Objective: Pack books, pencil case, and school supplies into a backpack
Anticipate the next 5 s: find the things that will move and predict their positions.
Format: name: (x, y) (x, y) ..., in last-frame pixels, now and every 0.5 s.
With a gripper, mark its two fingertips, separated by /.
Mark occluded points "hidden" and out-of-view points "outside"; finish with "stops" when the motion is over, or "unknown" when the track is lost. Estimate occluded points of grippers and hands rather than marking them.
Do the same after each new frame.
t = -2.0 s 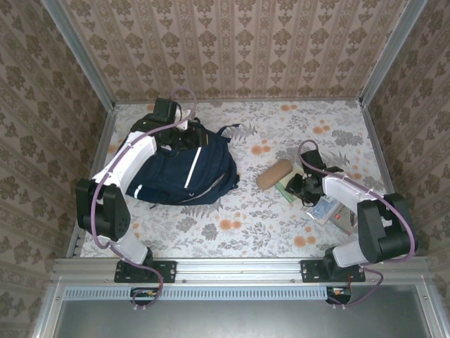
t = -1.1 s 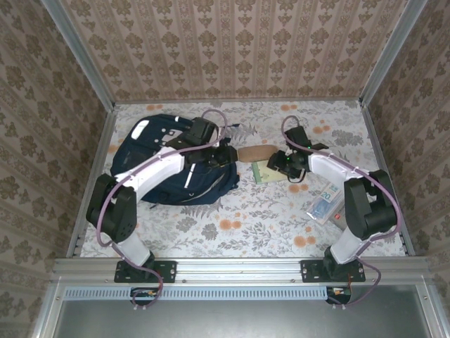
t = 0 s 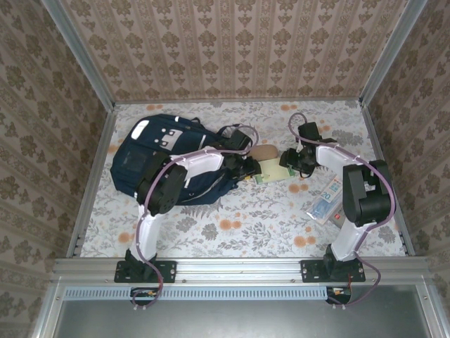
light green notebook: (274, 170) (274, 170) (269, 168) (264, 165) (266, 167) (266, 166) (267, 163) (269, 159) (266, 158) hidden hidden
left gripper: (257, 173)/(245, 179) (257, 173)/(247, 179) (253, 172)/(243, 177) (250, 170)/(239, 175) (252, 172)/(240, 176) (252, 172)/(240, 176) (236, 164)/(223, 166) (221, 155)/(206, 156) (218, 157)/(204, 156) (210, 148)/(199, 148) (197, 131)/(193, 133)
right gripper: (282, 165)/(295, 173) (280, 165)/(294, 173) (278, 161)/(289, 170) (276, 157)/(285, 167) (265, 162)/(277, 168) (271, 161)/(281, 167) (272, 157)/(279, 162) (274, 154)/(276, 157) (271, 153)/(273, 155) (250, 149)/(251, 152) (217, 144)/(218, 148)

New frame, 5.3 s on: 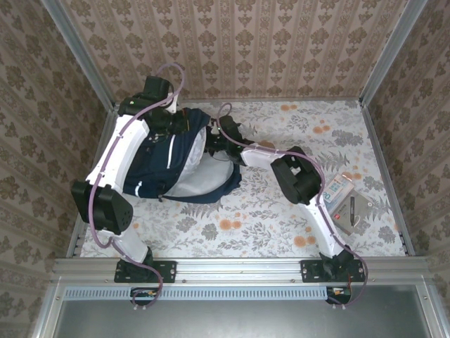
clear packet with blue contents: (331, 199) (331, 199) (331, 199) (331, 199) (331, 199) (331, 199) (331, 199) (307, 196) (303, 195) stops
left gripper: (189, 121)/(189, 125) (188, 122)/(188, 125) (188, 122)/(188, 126) (188, 123)/(188, 126) (191, 125)/(191, 129) (193, 127)/(193, 130) stops
right gripper: (197, 142)/(198, 145) (195, 143)/(198, 154) (196, 143)/(200, 154) (207, 144)/(215, 155) (247, 149)/(257, 159) (295, 165)/(308, 179) (309, 182)/(329, 199) (284, 187)/(308, 197) (288, 189)/(311, 204) (291, 190)/(314, 210) (286, 186)/(314, 206)

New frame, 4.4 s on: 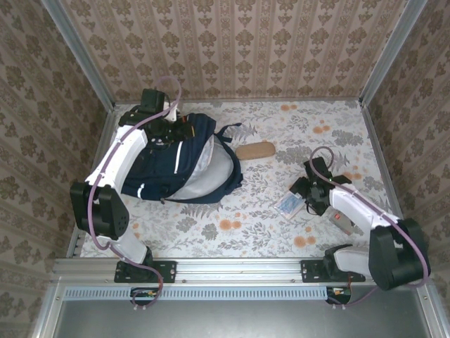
clear packet with blue contents: (300, 195) (300, 195) (300, 196) (300, 196) (295, 193) (295, 193) (289, 190) (279, 187) stops
right gripper: (292, 191)/(314, 211) (286, 185)/(314, 206) (286, 187)/(314, 206) (287, 189)/(311, 206) (287, 186)/(307, 201) (283, 188)/(308, 208) (276, 187)/(301, 202) (268, 183)/(292, 194) (267, 182)/(290, 192) (263, 179)/(286, 185) (262, 183)/(284, 188)

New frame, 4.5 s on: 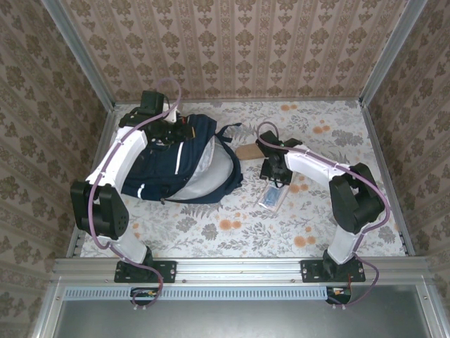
clear packet with blue contents: (278, 186) (278, 188) (279, 191) (280, 193) (280, 193) (280, 193) (279, 192) (274, 184) (263, 183) (254, 197) (254, 197)
right gripper: (263, 179)/(286, 185) (262, 183)/(284, 188) (260, 187)/(282, 191) (259, 191)/(280, 194) (256, 202)/(278, 204) (253, 213)/(275, 213) (253, 215)/(274, 214) (251, 201)/(265, 200) (232, 177)/(239, 178) (212, 165)/(219, 167) (248, 183)/(257, 185)

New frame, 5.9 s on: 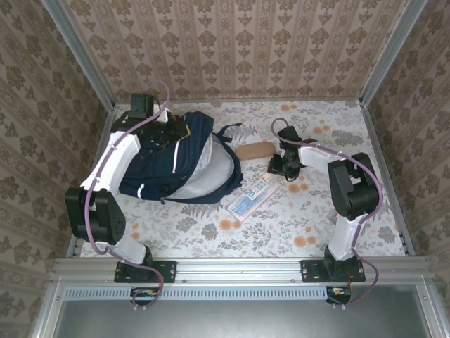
clear packet with blue contents: (254, 197) (252, 196) (254, 176) (236, 155) (216, 158) (213, 164) (215, 166) (216, 167) (214, 168) (214, 168) (196, 166)
right gripper: (269, 173)/(279, 176) (271, 177)/(275, 179) (265, 154)/(266, 157) (239, 130)/(239, 134) (218, 134)/(219, 137) (217, 142)/(220, 146) (223, 144)/(230, 151) (226, 148)/(237, 156) (220, 157)/(228, 162) (217, 165)/(224, 169) (204, 165)/(210, 170)

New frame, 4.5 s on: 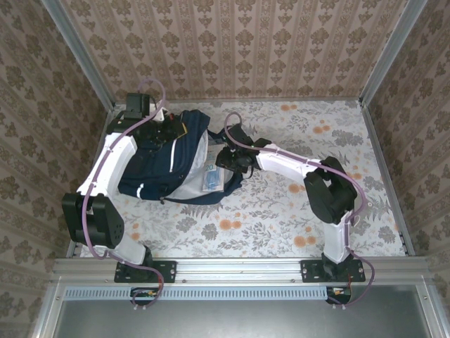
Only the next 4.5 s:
clear packet with blue contents: (214, 168) (196, 166) (193, 166) (198, 168) (202, 170) stops
left gripper: (186, 125)/(187, 129) (186, 127)/(187, 130) (187, 127)/(188, 130) (190, 127)/(191, 131) (194, 128)/(195, 132) stops
right gripper: (217, 165)/(224, 169) (204, 165)/(210, 170) (210, 163)/(217, 169) (265, 161)/(272, 167) (327, 187)/(340, 200) (331, 196)/(357, 225) (333, 197)/(359, 224) (335, 197)/(360, 222) (337, 197)/(359, 219) (332, 198)/(355, 222)

